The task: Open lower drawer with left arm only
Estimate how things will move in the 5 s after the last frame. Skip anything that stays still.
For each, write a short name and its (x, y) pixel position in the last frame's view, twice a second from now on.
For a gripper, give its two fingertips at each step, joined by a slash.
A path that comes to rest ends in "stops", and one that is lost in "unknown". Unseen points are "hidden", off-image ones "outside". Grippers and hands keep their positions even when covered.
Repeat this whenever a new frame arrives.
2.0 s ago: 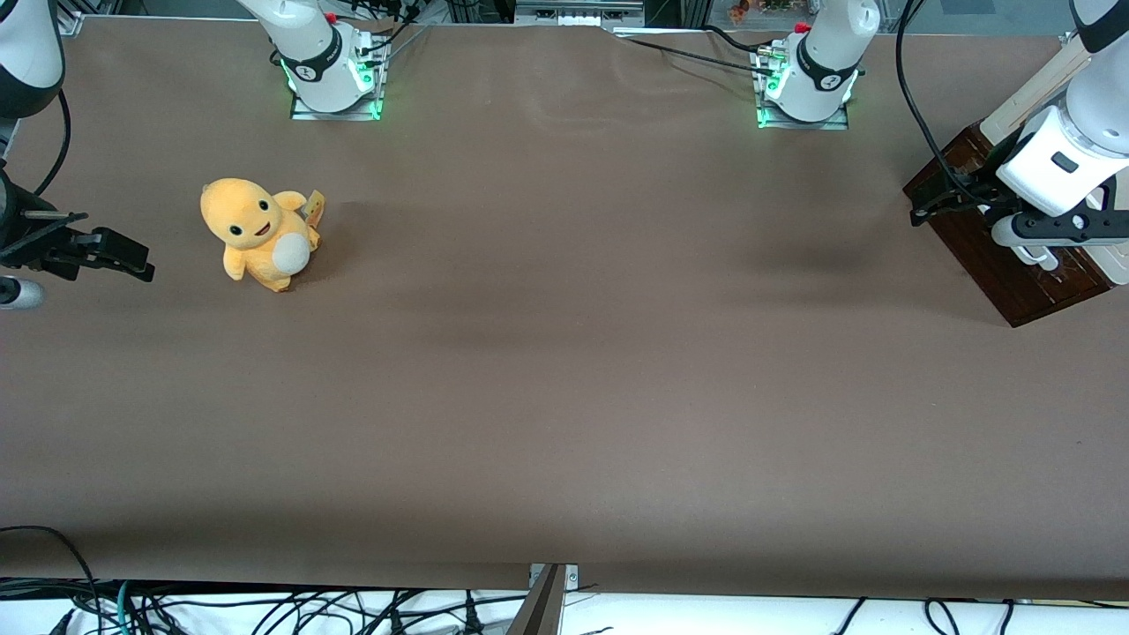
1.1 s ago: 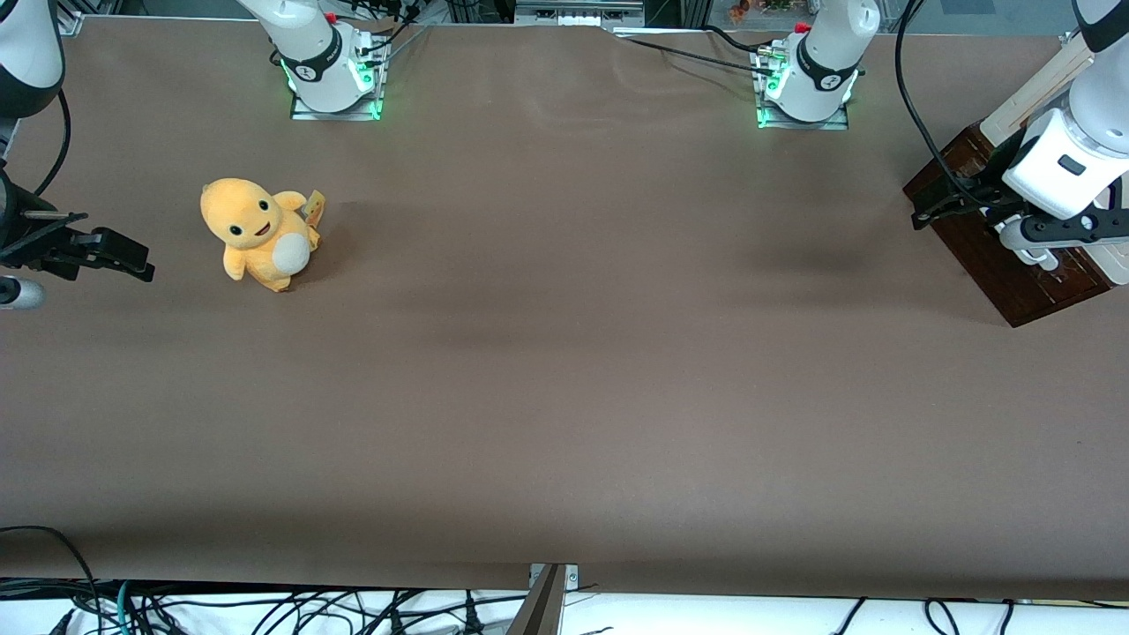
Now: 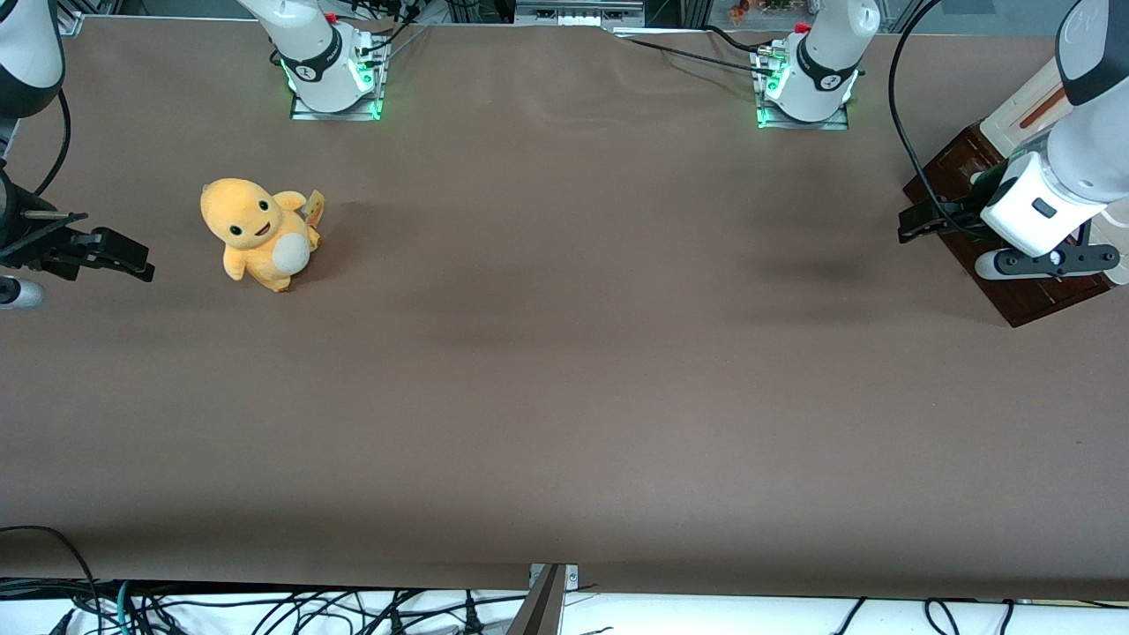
gripper: (902, 236)/(966, 232) (899, 235)/(965, 232) (910, 224)/(984, 217) (926, 206)/(996, 188) (910, 225)/(963, 205) (944, 226)/(984, 208) (972, 223)/(1009, 203) (982, 217)/(1008, 203) (989, 213)/(1010, 202) (990, 215)/(1003, 208) (995, 213)/(1003, 209)

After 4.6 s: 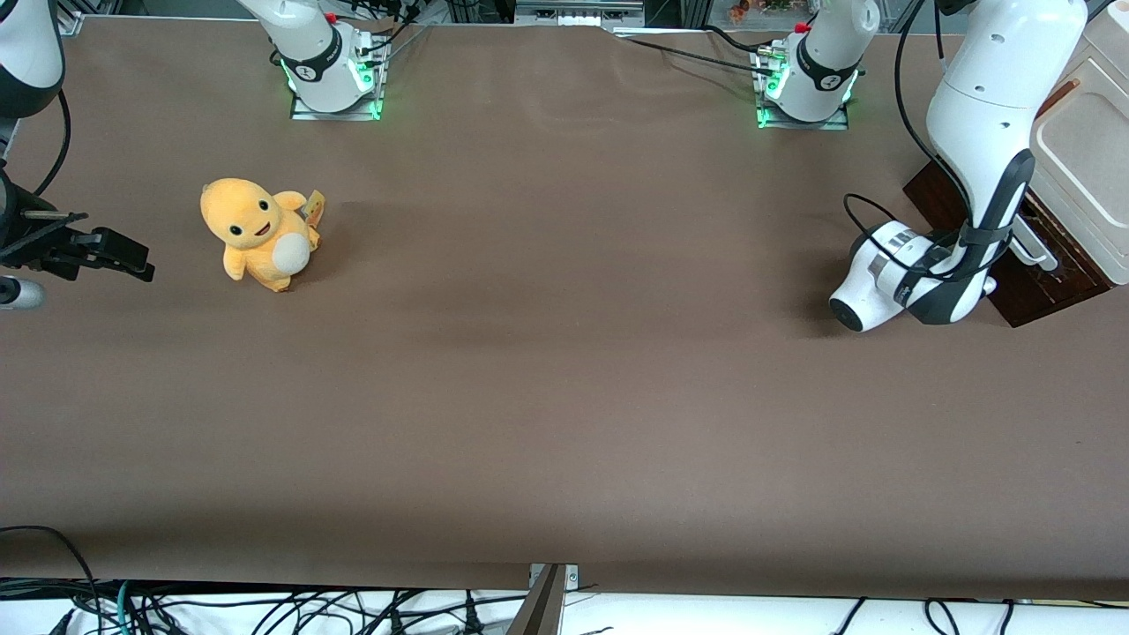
gripper: (993, 214)/(1003, 209) (995, 213)/(1003, 209) (994, 214)/(1002, 209) (989, 217)/(997, 212) (985, 221)/(992, 216) (983, 222)/(991, 218) (978, 224)/(986, 220) (975, 226)/(983, 222) (970, 228)/(978, 225) stops

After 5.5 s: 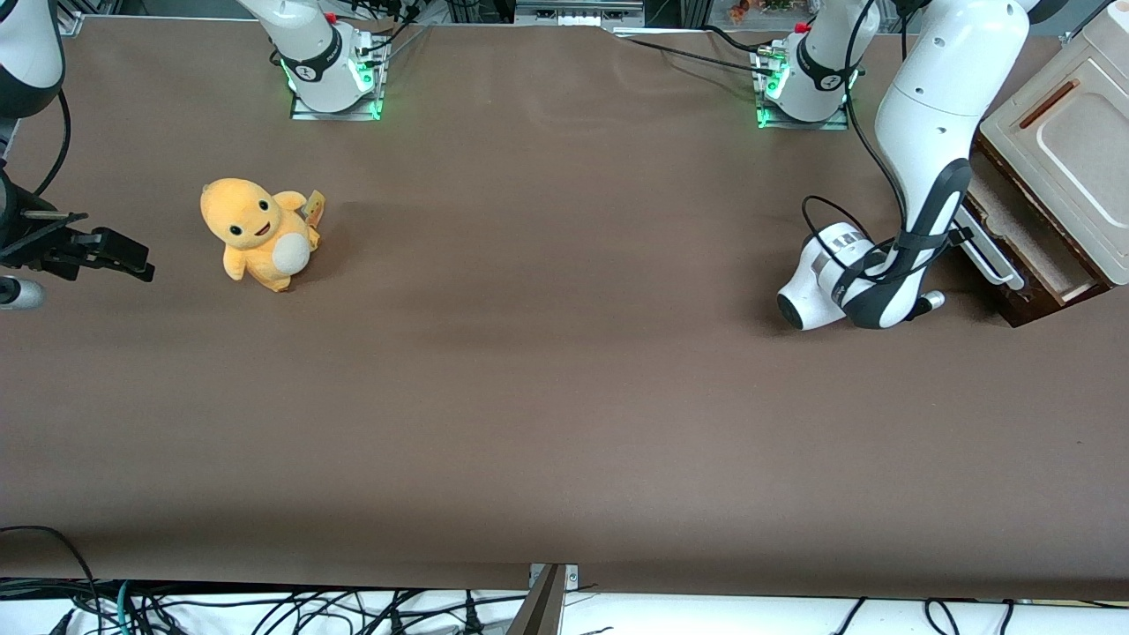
gripper: (962, 233)/(970, 229) (961, 234)/(968, 230) (956, 235)/(963, 232) (953, 239)/(960, 235) (952, 240)/(959, 236) (946, 242)/(953, 238) (930, 251)/(957, 237) (921, 254)/(954, 236) (904, 256)/(952, 237) (898, 260)/(964, 240) (908, 235)/(980, 231)

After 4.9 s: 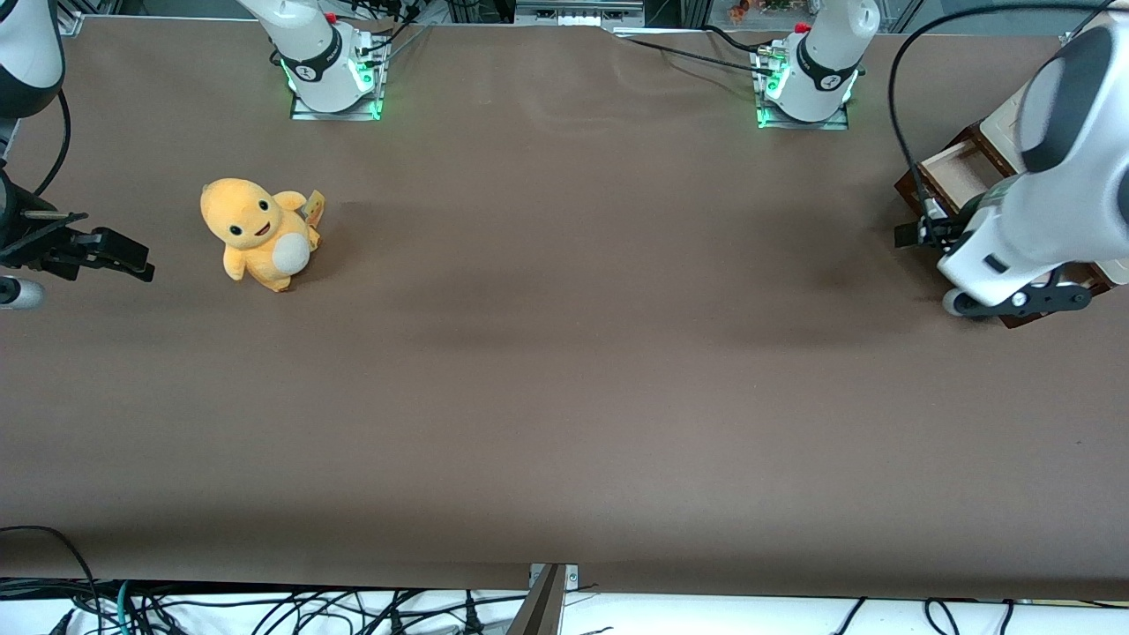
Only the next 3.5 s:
gripper: (907, 238)/(980, 232) (925, 230)/(995, 242) (925, 244)/(994, 257) (895, 235)/(963, 242) (907, 225)/(977, 230) (923, 233)/(993, 237) stops

